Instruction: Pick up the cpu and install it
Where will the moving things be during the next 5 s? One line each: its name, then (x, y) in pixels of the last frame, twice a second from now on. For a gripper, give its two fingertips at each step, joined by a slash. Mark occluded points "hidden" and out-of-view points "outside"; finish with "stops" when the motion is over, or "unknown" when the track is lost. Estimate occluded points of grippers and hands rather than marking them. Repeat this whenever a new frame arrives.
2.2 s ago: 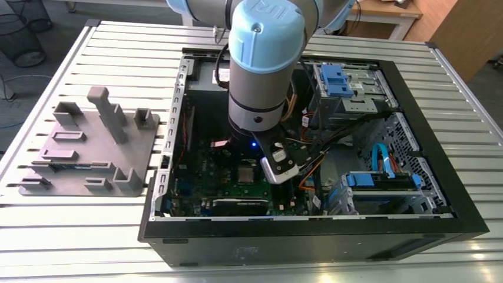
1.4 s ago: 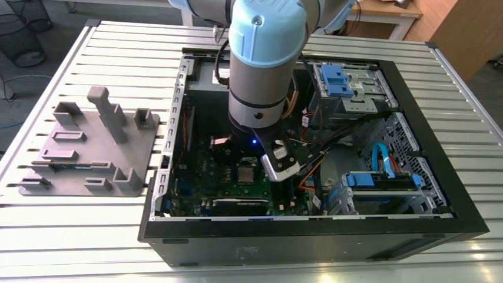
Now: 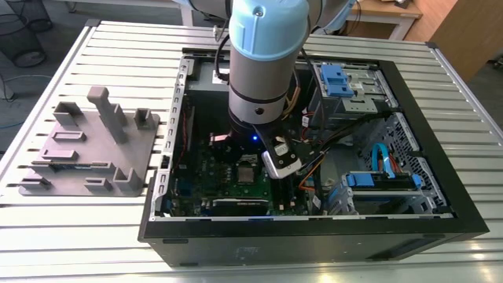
gripper: (261, 174)/(238, 175) (261, 174)/(238, 175) (259, 175)/(240, 175) (253, 175)/(246, 175) (250, 175)/(250, 175) stops

